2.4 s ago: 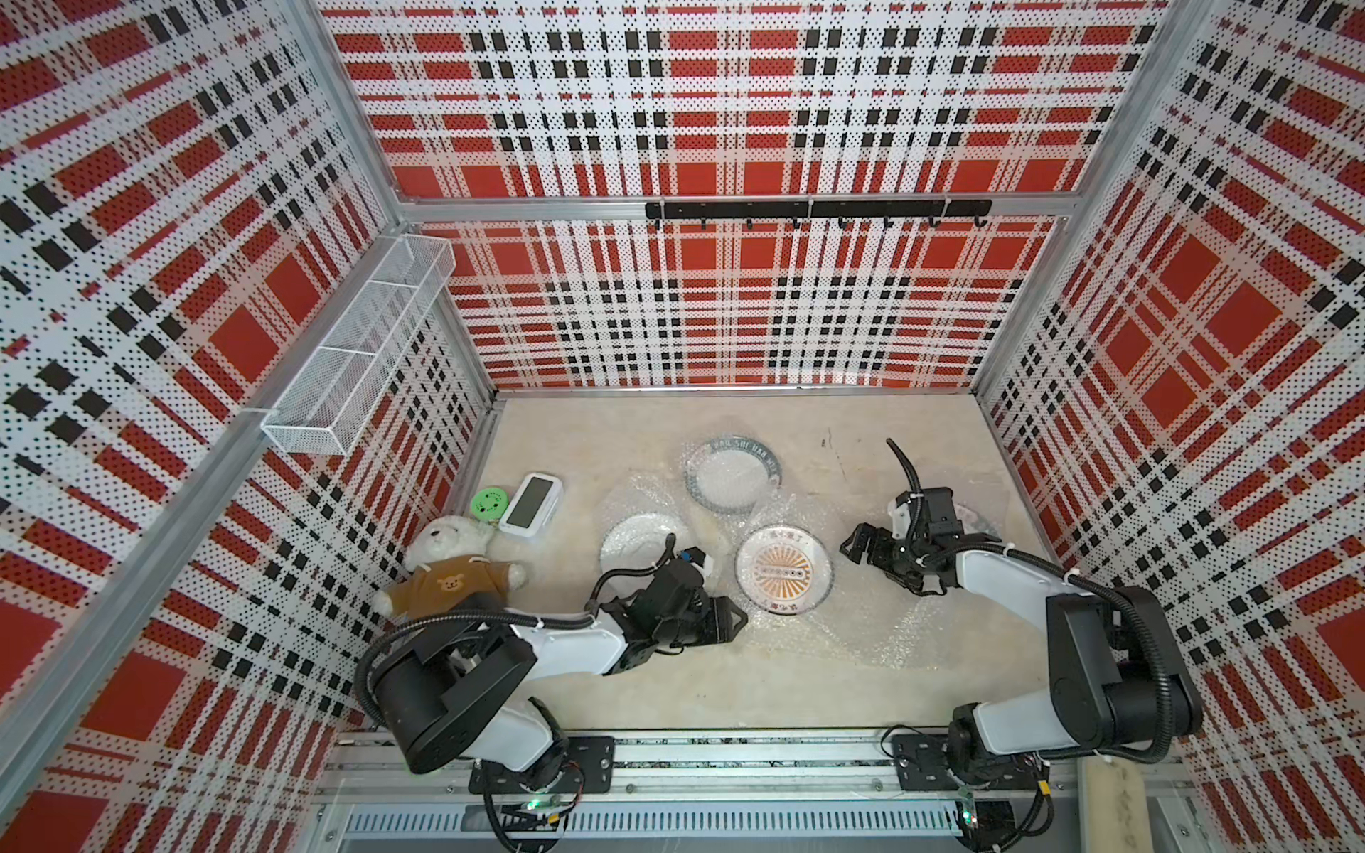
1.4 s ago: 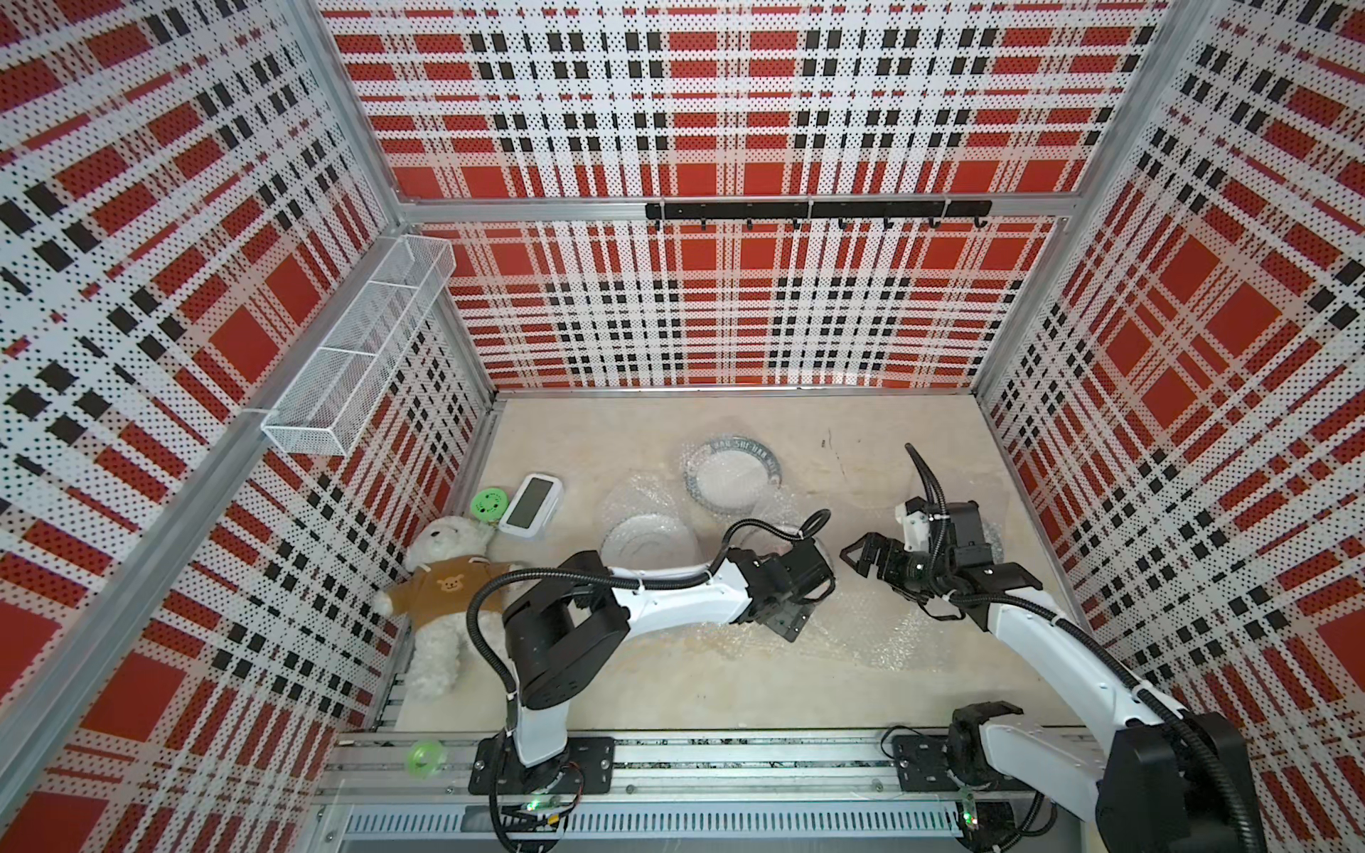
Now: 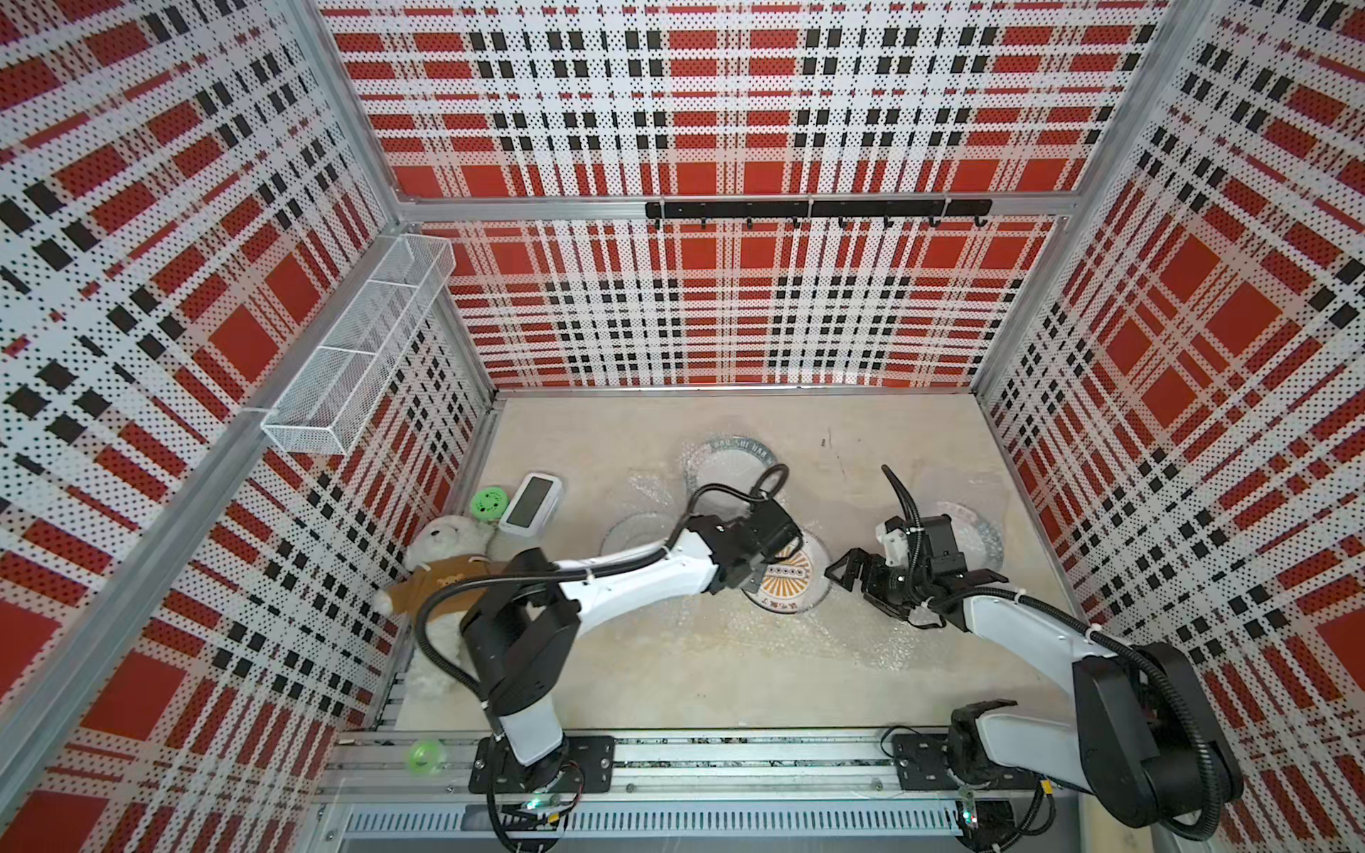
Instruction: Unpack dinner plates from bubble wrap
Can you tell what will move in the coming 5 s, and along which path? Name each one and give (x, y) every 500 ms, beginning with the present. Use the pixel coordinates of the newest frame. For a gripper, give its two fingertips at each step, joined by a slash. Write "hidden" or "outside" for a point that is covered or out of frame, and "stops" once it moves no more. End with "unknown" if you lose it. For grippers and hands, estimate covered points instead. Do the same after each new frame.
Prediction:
orange sunburst plate: (785, 569) (776, 572) (776, 572) (776, 572) (776, 572) (776, 572) (781, 574) (749, 572) (722, 533) (789, 501) (835, 474)
clear bubble wrap sheet: (811, 591) (785, 584) (785, 584) (785, 584) (785, 584) (785, 584) (785, 584) (779, 596) stops
robot's left gripper: (730, 557)/(733, 558) (666, 579)/(669, 579) (649, 526)/(691, 517) (707, 605)/(755, 595) (725, 585)/(747, 573) (734, 582)/(744, 575) (739, 580)/(742, 579) (716, 589)/(719, 587) (669, 538)/(671, 536) (752, 503)/(756, 501) (804, 467)/(807, 466)
robot's right gripper: (826, 573)/(862, 595) (819, 564)/(853, 585) (821, 566)/(856, 588) (823, 559)/(859, 580) (825, 562)/(861, 583) (822, 563)/(857, 584) (821, 563)/(857, 584) (819, 563)/(853, 585) (809, 553)/(839, 575) (878, 489)/(907, 515) (876, 539)/(909, 565)

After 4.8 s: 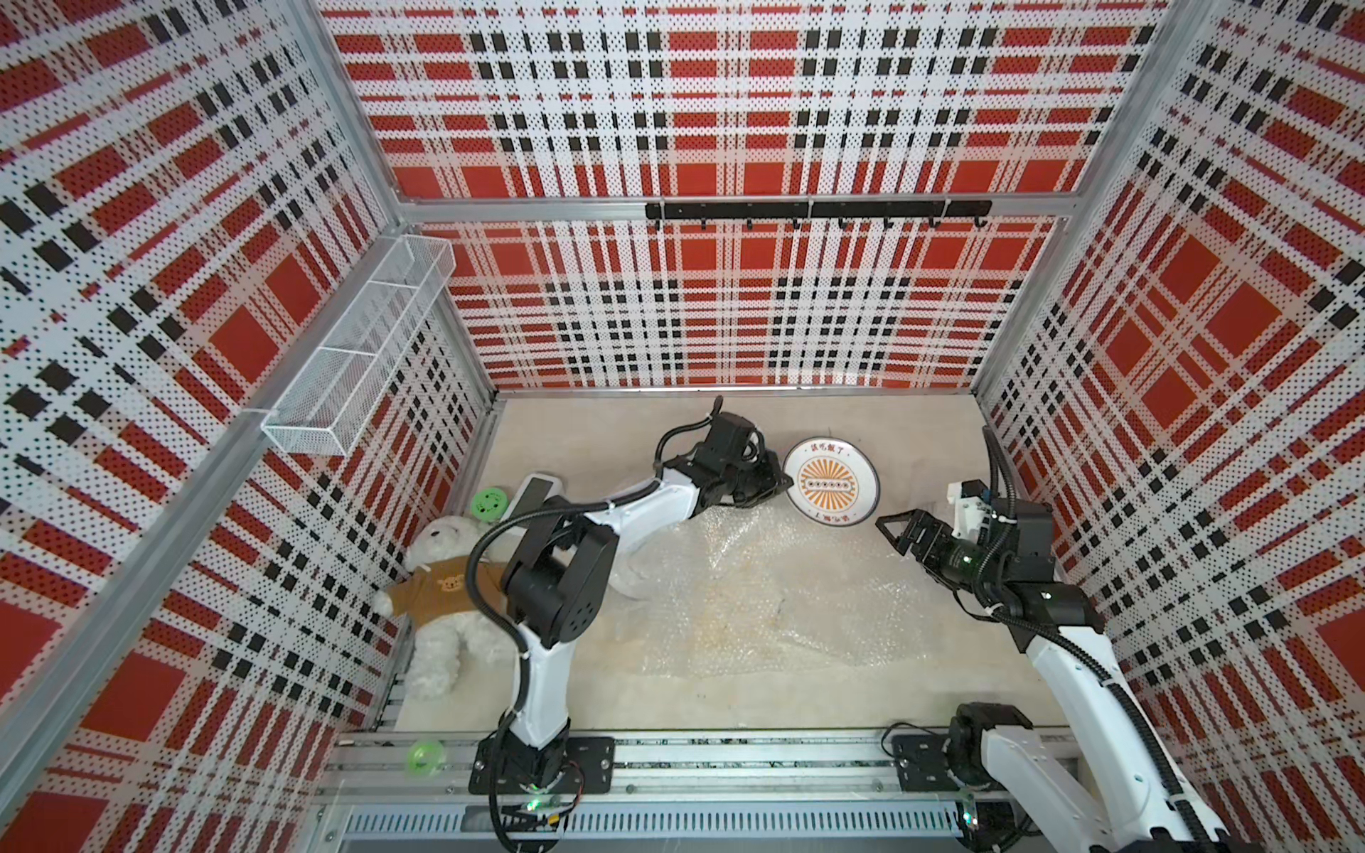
clear bubble wrap sheet: (776, 599) (776, 599) (776, 599) (776, 599) (776, 599) (776, 599) (776, 599) (776, 599) (793, 597) (811, 599) (817, 603)
robot's left gripper: (790, 482)/(793, 480) (808, 464)/(810, 462) (804, 464)/(806, 462) (798, 461)/(806, 456) (785, 453)/(806, 439) (753, 446)/(788, 432) (623, 571)/(669, 555) (649, 586)/(671, 578) (696, 551)/(698, 551) (828, 573)/(831, 574) (848, 582)/(883, 586)
robot's right gripper: (878, 522)/(910, 547) (876, 545)/(908, 570) (873, 557)/(905, 583) (874, 560)/(906, 587) (873, 561)/(905, 588) (868, 557)/(901, 584) (825, 549)/(856, 569) (805, 545)/(836, 563) (810, 543)/(843, 559) (863, 517)/(897, 541) (875, 527)/(912, 550)

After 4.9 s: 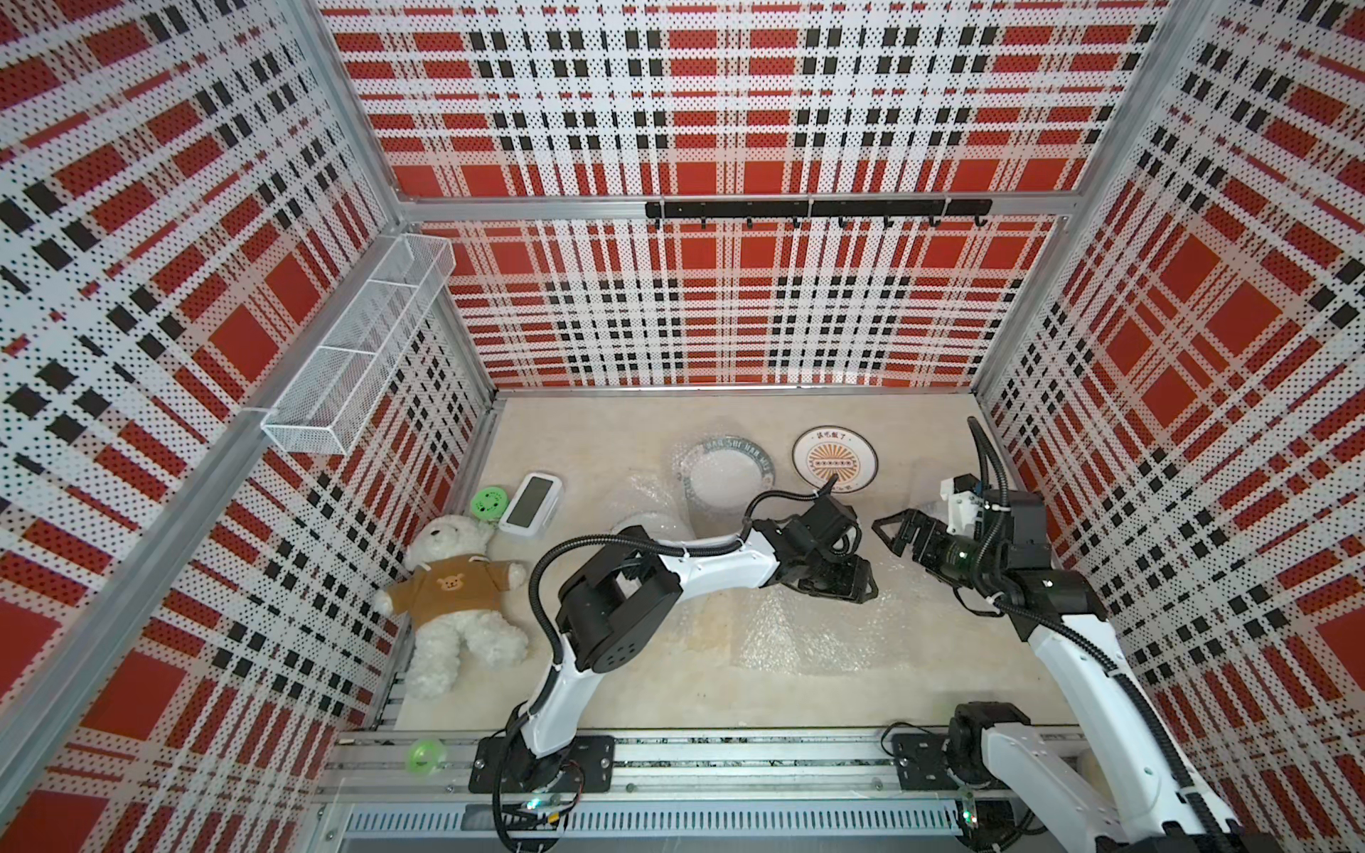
white plate with thin rings: (646, 552) (646, 552) (646, 552) (646, 552) (646, 552) (650, 550) (675, 522) (752, 550) (795, 578) stops
clear bubble wrap sheet: (648, 554) (648, 554) (648, 554) (648, 554) (648, 554) (653, 553) (675, 531) (751, 558) (795, 584) stops
robot's left gripper: (849, 589)/(878, 593) (765, 534)/(807, 534) (597, 574)/(635, 543) (598, 589)/(625, 559) (603, 585)/(619, 567) (613, 575)/(616, 572) (608, 539)/(611, 536) (730, 569)/(733, 568) (758, 568)/(761, 566) (757, 583)/(760, 580) (750, 573)/(788, 559)
robot's right gripper: (875, 525)/(912, 548) (867, 524)/(902, 547) (794, 551)/(829, 565) (774, 568)/(807, 583) (773, 563)/(806, 578) (791, 531)/(823, 538) (805, 533)/(843, 538) (836, 519)/(871, 528) (844, 548)/(881, 559) stops

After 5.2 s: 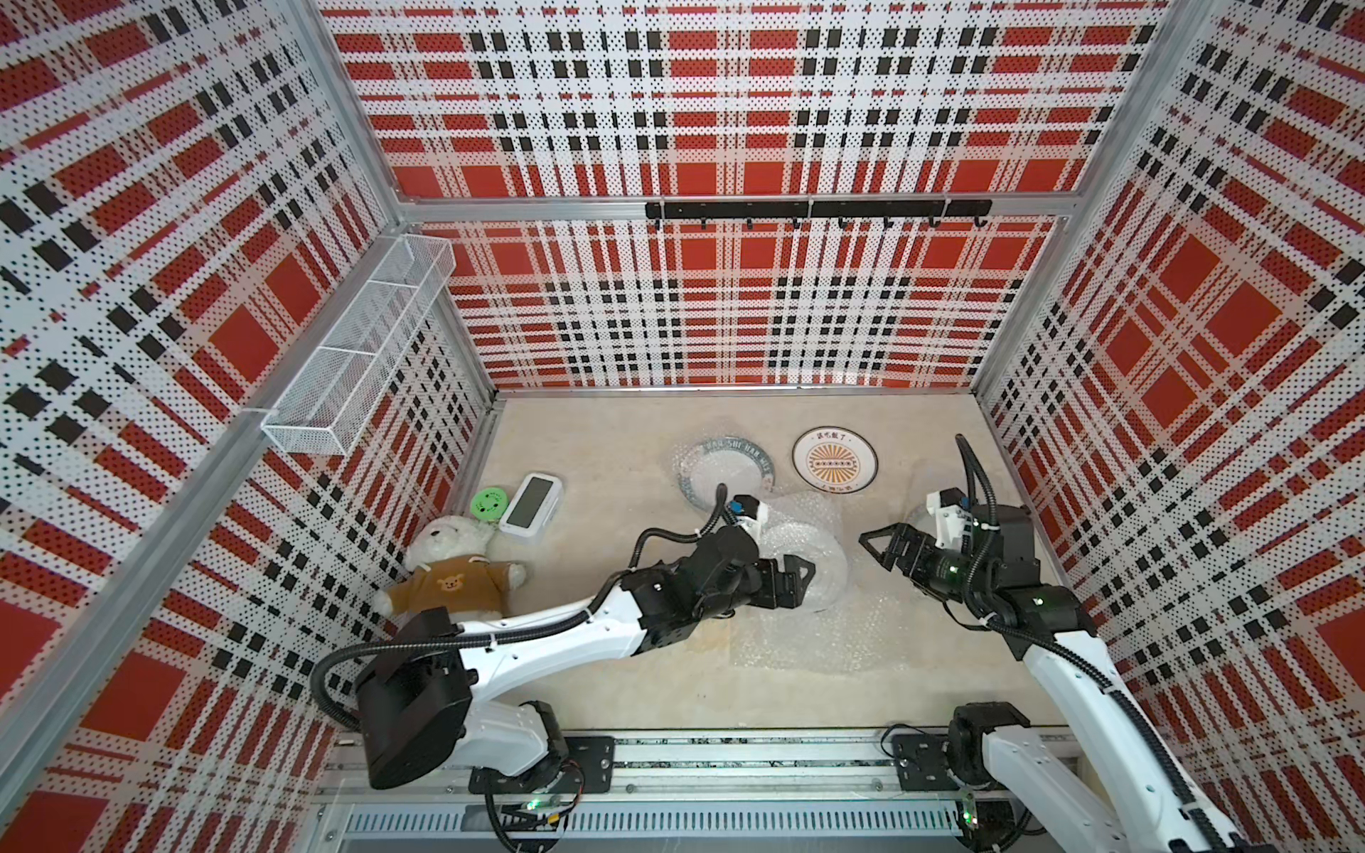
white plate with thin rings: (800, 569) (800, 571) (800, 573) (791, 588) (783, 598) (779, 599) (776, 595) stops
clear bubble wrap sheet: (817, 603) (815, 609) (813, 614) (802, 630) stops
clear bubble wrap sheet: (800, 576) (800, 578) (800, 581) (791, 598) (783, 609) (779, 612) (776, 608) (774, 606) (772, 604) stops
robot's left gripper: (766, 564)/(815, 572) (835, 591)/(871, 626) (831, 587)/(834, 589) (795, 565)/(798, 566) (805, 571)/(807, 572) (802, 566)/(805, 567) (786, 545)/(788, 545) (789, 557)/(792, 557) (797, 560)/(799, 561) (798, 557)/(801, 558) (726, 532)/(729, 532)
robot's right gripper: (862, 538)/(895, 561) (888, 548)/(908, 581) (882, 567)/(904, 599) (848, 578)/(872, 600) (829, 596)/(849, 608) (823, 598)/(838, 607) (812, 551)/(831, 562) (828, 562)/(844, 570) (814, 593)/(824, 599) stops

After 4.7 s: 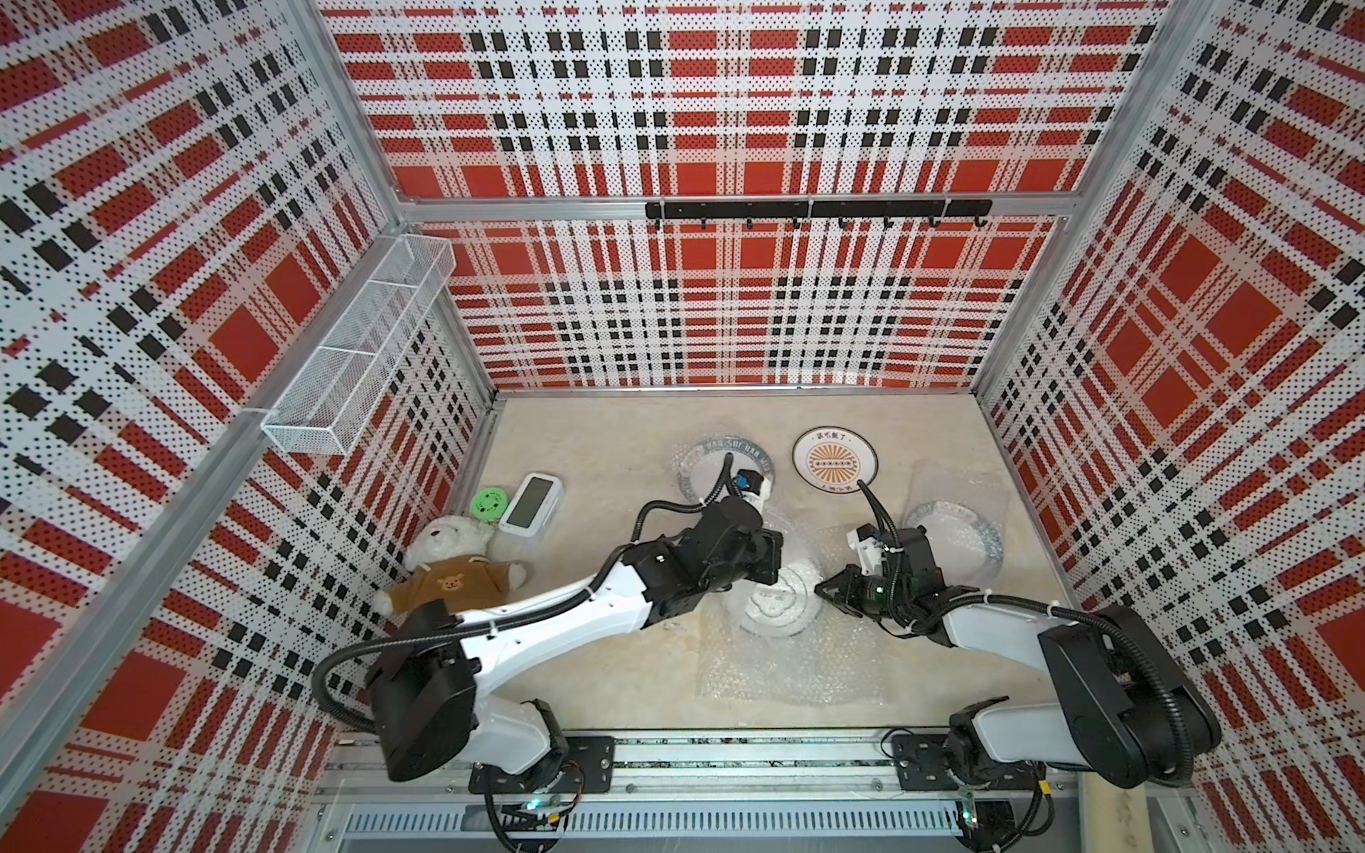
white plate with thin rings: (772, 591) (774, 589) (776, 586) (774, 584) (774, 582) (773, 573) (771, 544) (767, 537) (767, 537) (764, 544) (742, 520)
clear bubble wrap sheet: (770, 599) (764, 595) (748, 597) (739, 597) (744, 596) (751, 589) (764, 567) (768, 559) (768, 559) (764, 566) (742, 536)
robot's left gripper: (777, 539)/(780, 540) (686, 544)/(689, 544) (612, 599)/(629, 590) (580, 565)/(616, 543) (679, 590)/(721, 582) (670, 599)/(708, 584) (674, 539)/(713, 527) (699, 551)/(723, 540) (717, 543)/(726, 537) (720, 543)/(723, 541) (682, 531)/(685, 529)
robot's right gripper: (815, 591)/(816, 592) (819, 587)/(821, 588) (820, 585)/(821, 585) (817, 585)/(819, 586) (818, 582)/(819, 583) (818, 584)/(819, 584) (818, 541)/(819, 542) (817, 536)/(818, 536) (816, 537)/(817, 538) (813, 537)/(817, 541) (811, 531)/(840, 549)

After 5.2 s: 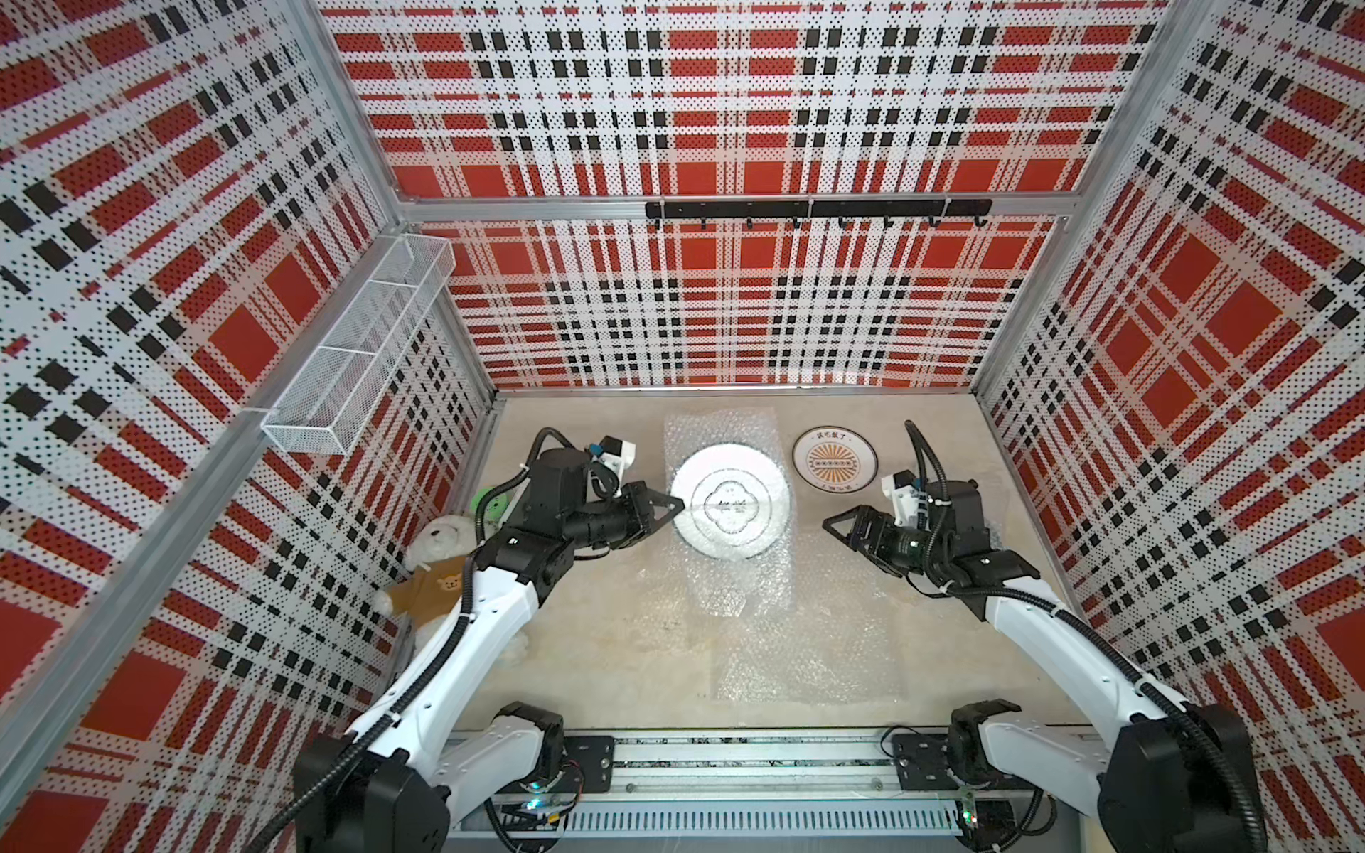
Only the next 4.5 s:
white plate with thin rings: (729, 501) (896, 484) (824, 531) (752, 577) (745, 591) (754, 597) (764, 597) (774, 594) stops
clear bubble wrap sheet: (729, 514) (898, 499) (850, 546) (803, 592) (802, 597) (813, 593) (821, 588) stops
robot's left gripper: (682, 507)/(685, 505) (828, 470)/(832, 469) (733, 492)/(736, 490) (694, 587)/(698, 584) (698, 597)/(701, 595) (706, 597)/(709, 595) (730, 599)/(732, 597) (734, 595)/(737, 593) (729, 597)/(740, 589) (684, 565)/(716, 550)
robot's right gripper: (826, 524)/(855, 544) (861, 512)/(883, 543) (871, 513)/(891, 547) (851, 537)/(876, 564) (860, 567)/(878, 583) (878, 556)/(878, 556) (890, 532)/(891, 533) (889, 521)/(889, 522) (865, 514)/(865, 514) (839, 518)/(840, 518)

